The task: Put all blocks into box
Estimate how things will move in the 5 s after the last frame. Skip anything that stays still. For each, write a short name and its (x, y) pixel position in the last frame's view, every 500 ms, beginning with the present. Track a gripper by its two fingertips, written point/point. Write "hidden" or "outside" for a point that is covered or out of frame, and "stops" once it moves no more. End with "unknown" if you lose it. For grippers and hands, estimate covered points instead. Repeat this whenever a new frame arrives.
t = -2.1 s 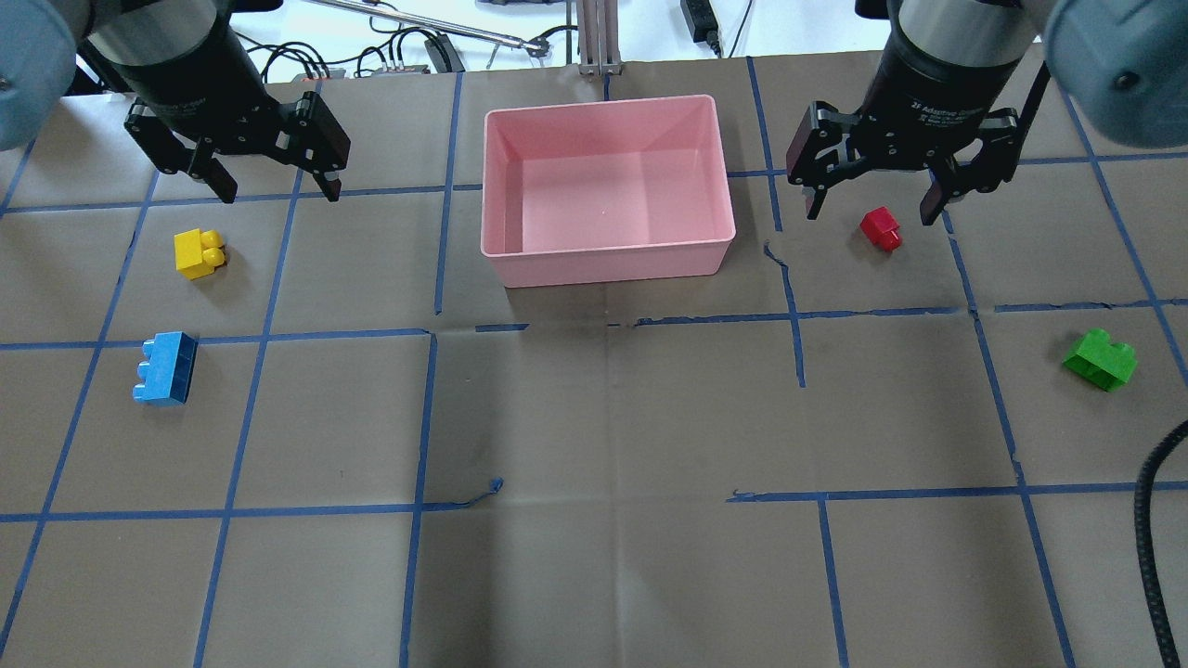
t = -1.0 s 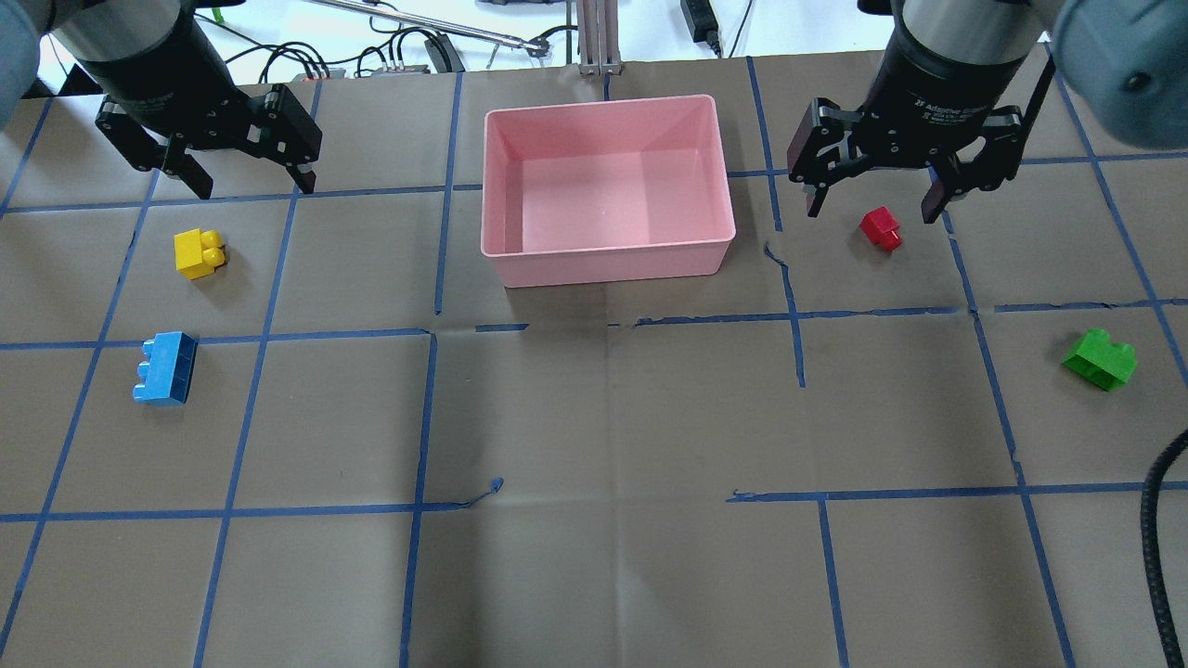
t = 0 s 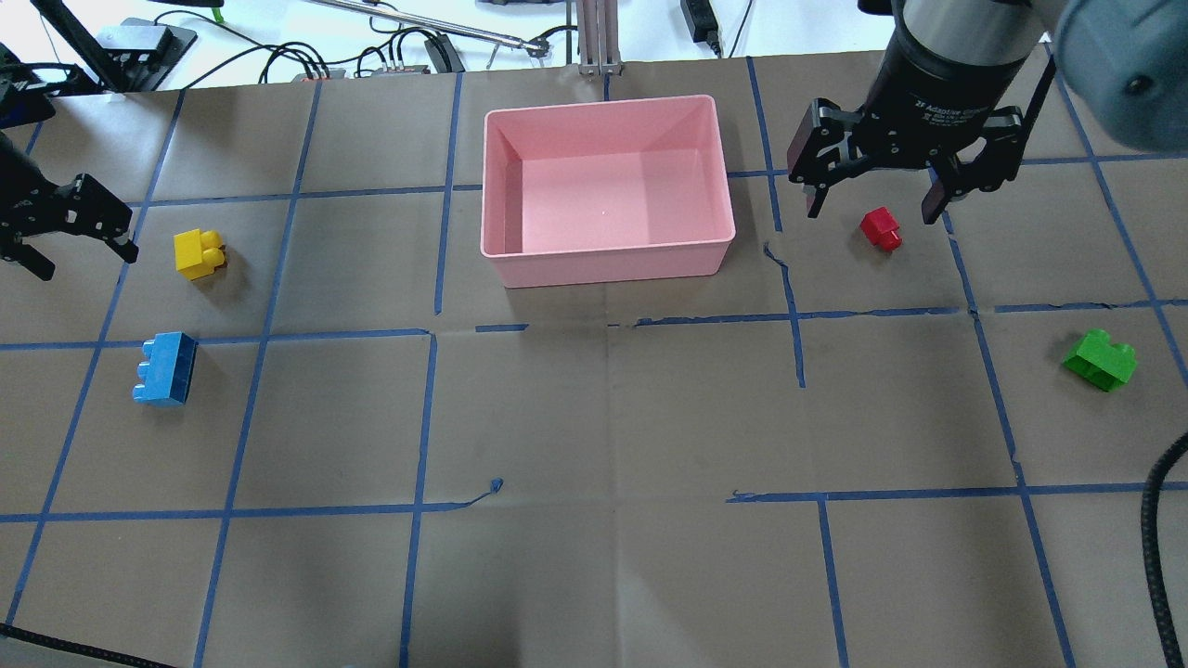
blue block: (165, 367) (165, 367) (165, 367) (165, 367) (166, 365) (168, 362) (174, 348) (249, 248) (354, 212) (454, 204) (525, 199)
green block: (1099, 358) (1099, 358) (1099, 358) (1099, 358) (1099, 358) (1099, 358) (1099, 358) (1099, 358) (1107, 331) (1119, 293) (1117, 246)
robot's left gripper: (55, 273)/(132, 257) (66, 314)/(135, 307) (101, 344)/(165, 343) (130, 359)/(189, 358) (142, 366)/(196, 365) (157, 369)/(188, 368) (181, 344)/(186, 343) (247, 260)/(252, 259) (393, 170)/(398, 168) (496, 153)/(504, 151) (473, 152)/(516, 141)
robot's right gripper: (812, 211)/(918, 218) (821, 212)/(925, 215) (949, 194)/(1046, 187) (1166, 236)/outside (1183, 300)/outside (1114, 360)/(1150, 316) (1088, 382)/(1119, 336) (1085, 380)/(1116, 336) (1090, 376)/(1115, 342) (1110, 340)/(1137, 310) (1100, 255)/(1138, 231)

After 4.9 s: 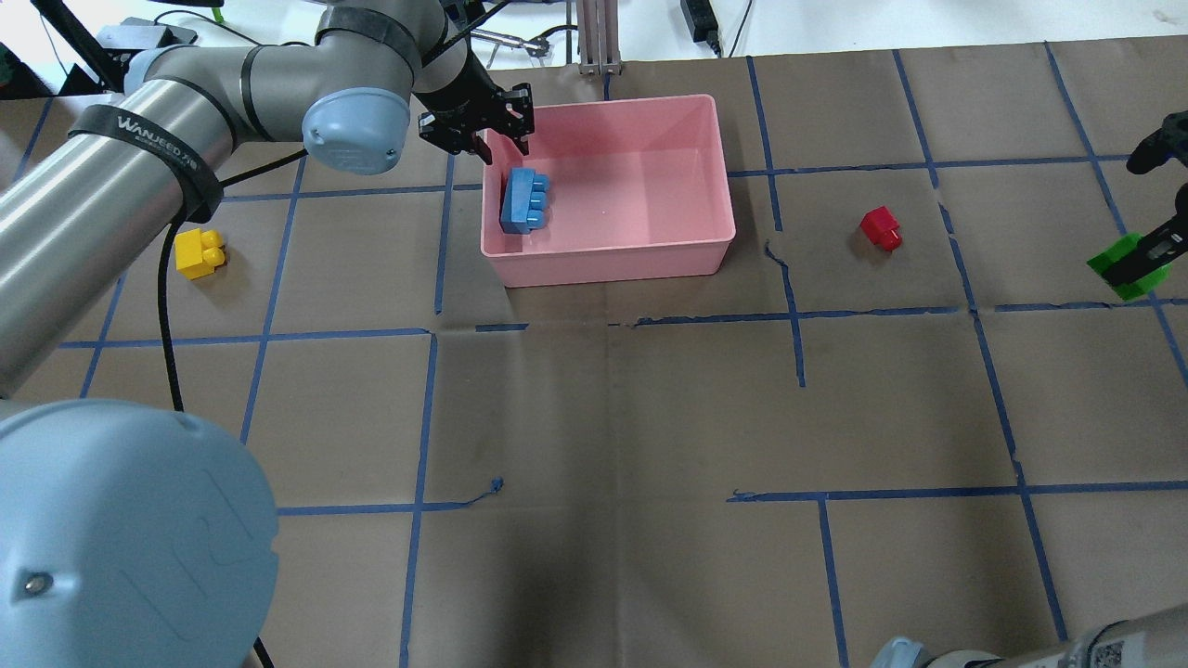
green block: (1127, 265) (1093, 198) (876, 125) (719, 139) (672, 177) (638, 204) stops
yellow block: (199, 252) (199, 252) (199, 252) (199, 252) (199, 252) (199, 252) (200, 247) (205, 238) (242, 210) (359, 174) (503, 169)
robot's left gripper: (491, 156)/(519, 149) (366, 149)/(430, 139) (192, 188)/(256, 185) (155, 226)/(214, 221) (163, 243)/(219, 236) (180, 249)/(227, 243) (197, 249)/(226, 243) (219, 232)/(227, 229) (288, 183)/(298, 179) (440, 140)/(450, 138) (514, 161)/(525, 160)
robot's right gripper: (1110, 282)/(1146, 256) (1035, 181)/(1079, 163) (844, 124)/(892, 111) (688, 147)/(734, 141) (647, 177)/(689, 177) (620, 162)/(679, 170) (648, 126)/(717, 133) (757, 103)/(825, 96) (849, 158)/(907, 141) (855, 215)/(907, 196) (858, 241)/(909, 220)

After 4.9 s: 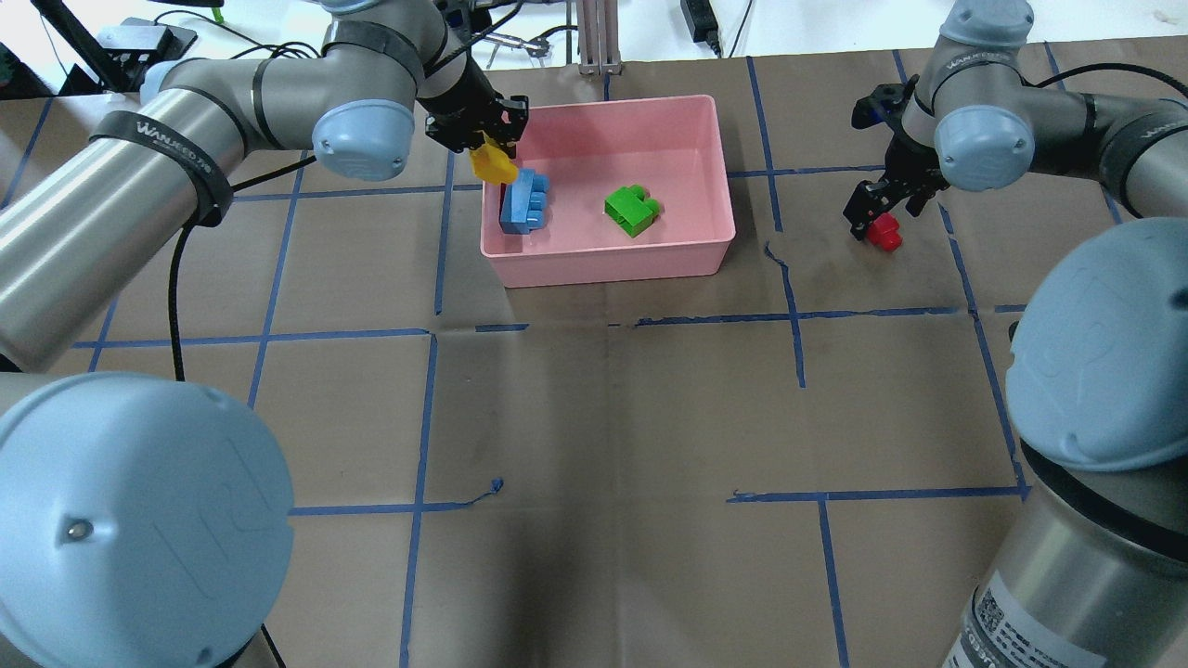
yellow block: (492, 160) (530, 191) (569, 222) stops
red block: (882, 228) (886, 219) (891, 210) (875, 147) (844, 97) (747, 131) (663, 163) (680, 177) (691, 186) stops
robot's left gripper: (500, 152)/(509, 150) (501, 166)/(545, 162) (450, 161)/(521, 158) (381, 179)/(466, 181) (330, 185)/(424, 185) (307, 211)/(402, 209) (292, 208)/(387, 203) stops
robot's right gripper: (857, 237)/(909, 216) (864, 242)/(899, 227) (874, 224)/(894, 216) (891, 140)/(914, 132) (819, 100)/(845, 99) (685, 142)/(711, 145) (646, 166)/(698, 172) (649, 162)/(715, 167) (685, 150)/(753, 142) (759, 136)/(837, 121) (808, 195)/(901, 181)

